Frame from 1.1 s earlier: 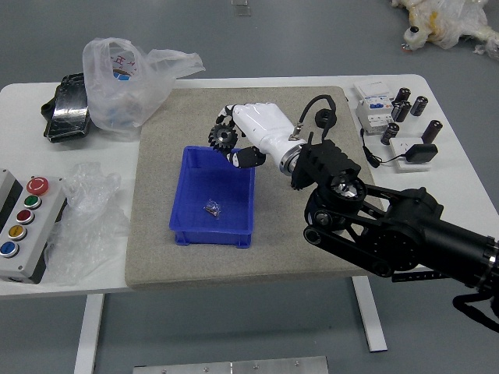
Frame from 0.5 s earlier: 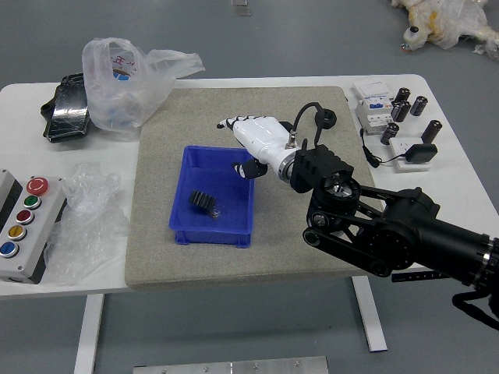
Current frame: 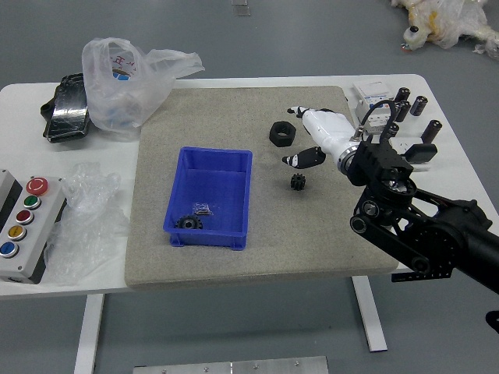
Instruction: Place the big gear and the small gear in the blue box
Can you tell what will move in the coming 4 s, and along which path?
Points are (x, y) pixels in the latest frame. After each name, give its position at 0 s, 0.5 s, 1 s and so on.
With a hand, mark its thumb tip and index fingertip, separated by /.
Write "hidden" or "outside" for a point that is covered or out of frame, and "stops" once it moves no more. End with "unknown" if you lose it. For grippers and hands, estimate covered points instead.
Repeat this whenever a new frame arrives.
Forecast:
small black gear: (298, 182) (298, 182) (300, 184) (274, 142) (225, 150) (192, 171) stops
white and black robot hand: (283, 159)/(288, 111) (287, 195)/(292, 157) (299, 192)/(296, 175) (274, 152)/(270, 133) (230, 161)/(221, 141) (236, 161)/(234, 104) (288, 125)/(297, 85) (379, 92)/(366, 84) (445, 76)/(409, 80)

